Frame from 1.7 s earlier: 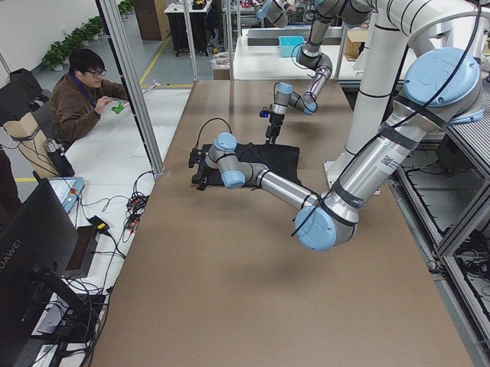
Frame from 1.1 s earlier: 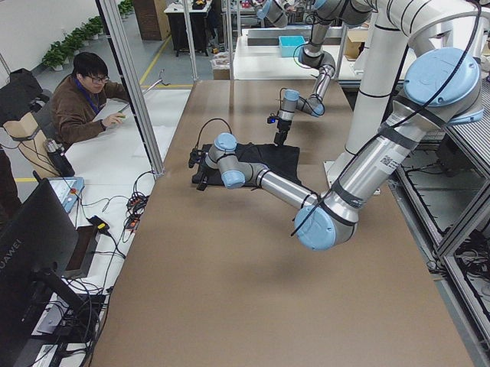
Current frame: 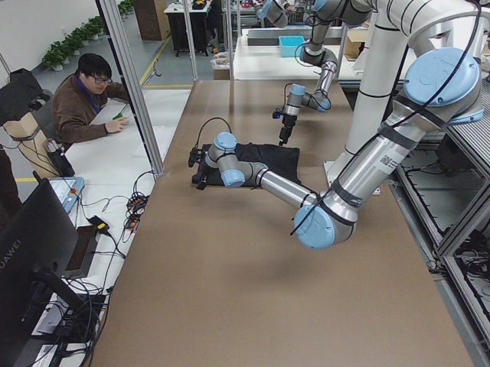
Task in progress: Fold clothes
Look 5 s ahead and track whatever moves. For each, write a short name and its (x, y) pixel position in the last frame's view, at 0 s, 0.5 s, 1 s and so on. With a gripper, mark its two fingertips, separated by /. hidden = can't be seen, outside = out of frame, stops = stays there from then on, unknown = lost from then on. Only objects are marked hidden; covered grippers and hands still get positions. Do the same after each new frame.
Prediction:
left gripper: (198, 189)/(202, 190) (198, 189)/(202, 189) (198, 188)/(202, 189) (198, 188)/(202, 188) (197, 188)/(202, 188) (196, 188)/(201, 189) (205, 186)/(210, 187) (222, 183)/(226, 183) (238, 179)/(242, 179) (255, 184)/(259, 184) (273, 191)/(277, 191)
right gripper: (279, 145)/(283, 144) (281, 148)/(285, 147) (282, 151)/(286, 150) (284, 154)/(287, 153) (284, 154)/(287, 154) (283, 154)/(286, 154) (283, 153)/(286, 153) (282, 151)/(286, 151) (282, 150)/(285, 150) stops

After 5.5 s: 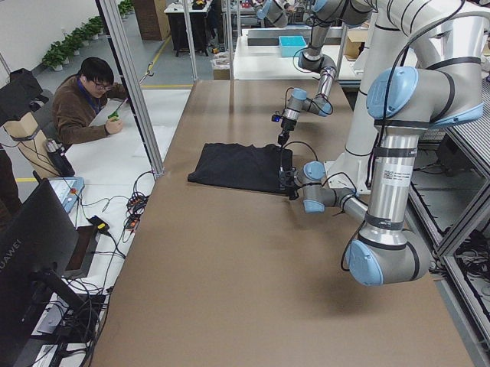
black garment: (244, 167) (244, 167) (244, 167) (248, 166) (258, 163) (261, 162) (258, 162) (253, 162) (247, 163) stops
green-handled reacher tool: (132, 93) (137, 92) (140, 92) (143, 90) stops
left gripper: (292, 200)/(296, 199) (295, 201)/(299, 200) (299, 197)/(302, 196) (302, 190)/(305, 190) (305, 178)/(309, 178) (299, 169)/(302, 169) (285, 163)/(287, 163) (267, 161)/(270, 161) (248, 163)/(250, 163) (239, 166)/(241, 166) (234, 167)/(237, 167)
right gripper: (279, 146)/(283, 146) (279, 146)/(282, 146) (279, 146)/(282, 146) (284, 143)/(287, 143) (297, 136)/(300, 136) (301, 131)/(304, 131) (296, 128)/(299, 128) (281, 127)/(284, 127) (261, 127)/(264, 128) (251, 130)/(254, 131) (246, 129)/(250, 130)

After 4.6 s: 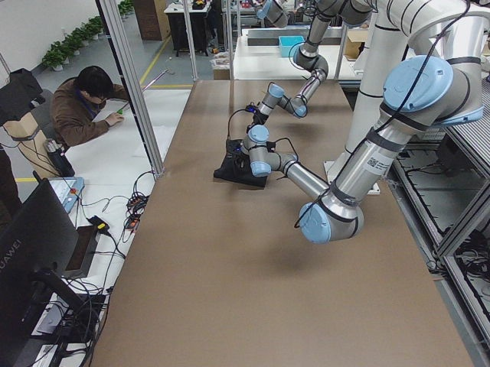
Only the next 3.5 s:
green-handled reacher tool: (144, 89) (144, 89) (144, 89) (144, 89) (144, 89) (141, 92) (138, 96) (136, 98)
left gripper: (238, 167)/(240, 167) (233, 167)/(236, 167) (228, 168)/(231, 169) (220, 176)/(224, 177) (212, 183)/(217, 185) (209, 186)/(214, 188) stops
right gripper: (250, 131)/(253, 131) (245, 128)/(249, 129) (243, 130)/(247, 131) (245, 140)/(249, 141) (248, 150)/(251, 151) (236, 145)/(240, 146) (220, 135)/(223, 136) (211, 128)/(214, 129)

